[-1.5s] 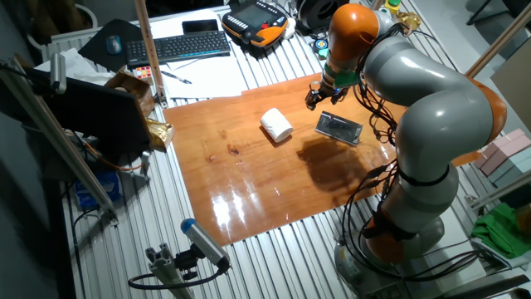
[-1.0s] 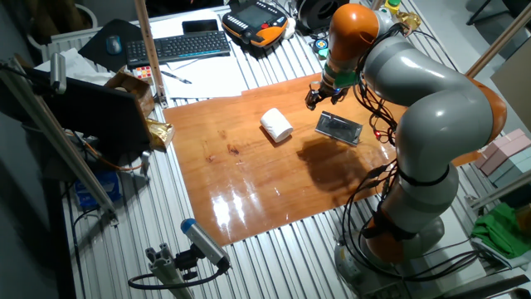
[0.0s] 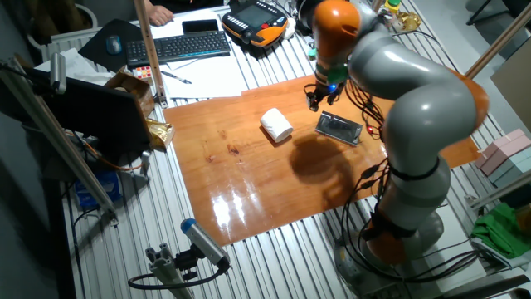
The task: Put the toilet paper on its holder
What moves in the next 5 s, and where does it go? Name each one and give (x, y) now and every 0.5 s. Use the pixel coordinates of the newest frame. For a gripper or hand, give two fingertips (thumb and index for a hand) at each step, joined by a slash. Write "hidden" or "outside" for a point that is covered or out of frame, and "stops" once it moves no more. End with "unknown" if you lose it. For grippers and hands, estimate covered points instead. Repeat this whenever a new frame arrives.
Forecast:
black robot gripper: (314, 110)/(330, 104) (317, 110)/(328, 103) (320, 110)/(325, 103) (321, 110)/(324, 103) (321, 110)/(324, 103) (313, 108)/(319, 102) (301, 107)/(311, 102) (282, 112)/(299, 106) (272, 118)/(291, 110) (269, 123)/(286, 115) (269, 125)/(286, 117)

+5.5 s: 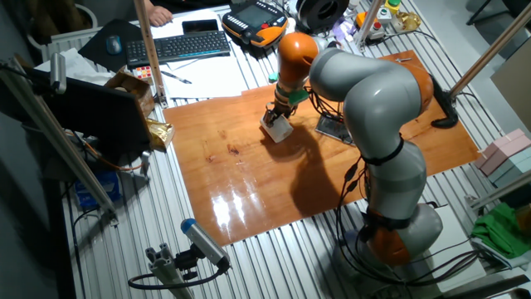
white toilet paper roll: (276, 125) (276, 125) (275, 126) (276, 124) (278, 119) (281, 114) (288, 109) stops
black robot gripper: (270, 127)/(286, 119) (269, 129)/(285, 120) (268, 130)/(284, 121) (269, 127)/(283, 118) (270, 120)/(285, 113) (273, 112)/(290, 107) (278, 104)/(297, 102) (283, 102)/(301, 103) (284, 102)/(302, 105) stops

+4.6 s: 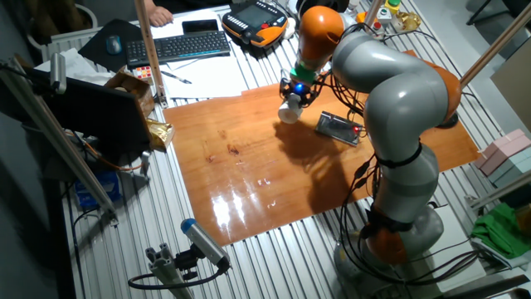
white toilet paper roll: (290, 108) (288, 107) (285, 106) (285, 105) (287, 105) (299, 109) (310, 113) (316, 114) (319, 115) (322, 115) (325, 115)
black robot gripper: (284, 101)/(301, 107) (283, 99)/(298, 108) (282, 98)/(295, 108) (284, 96)/(294, 109) (287, 96)/(294, 110) (301, 101)/(305, 114) (313, 105)/(315, 119) (320, 107)/(320, 121) (324, 107)/(323, 122) (328, 108)/(326, 122) (331, 109)/(329, 123)

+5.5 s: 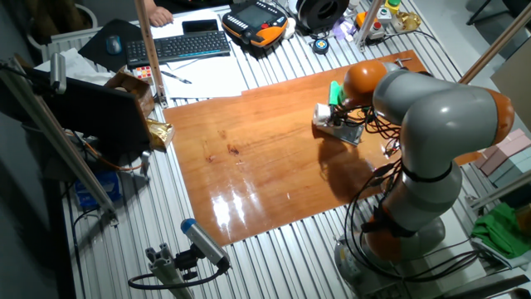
white toilet paper roll: (329, 116) (330, 117) (330, 116) (331, 116) (331, 116) (331, 116) (333, 117) (337, 119) (342, 122) (347, 124) (349, 126)
black robot gripper: (334, 110)/(332, 124) (335, 110)/(333, 125) (336, 110)/(333, 124) (336, 109)/(332, 123) (335, 109)/(330, 123) (334, 109)/(329, 122) (336, 110)/(331, 123) (341, 112)/(337, 125) (347, 114)/(343, 127) (352, 117)/(349, 130) (355, 118)/(352, 132)

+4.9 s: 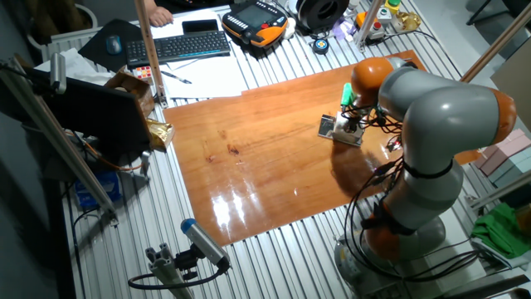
black robot gripper: (355, 118)/(352, 131) (357, 120)/(353, 133) (356, 120)/(351, 134) (356, 115)/(351, 129) (353, 111)/(348, 127) (346, 115)/(341, 131) (336, 114)/(331, 130) (324, 112)/(319, 127) (312, 110)/(307, 124) (302, 111)/(299, 124) (292, 115)/(299, 122)

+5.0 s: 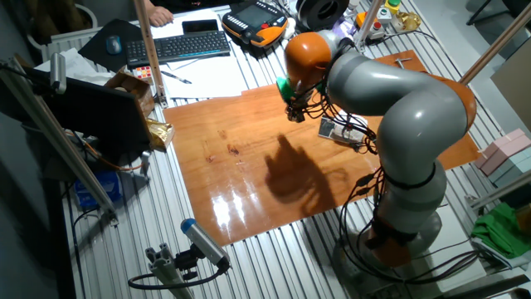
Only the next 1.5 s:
human hand: (173, 16)/(171, 22) (188, 20)/(189, 27) (208, 25)/(209, 35) (214, 27)/(212, 39)

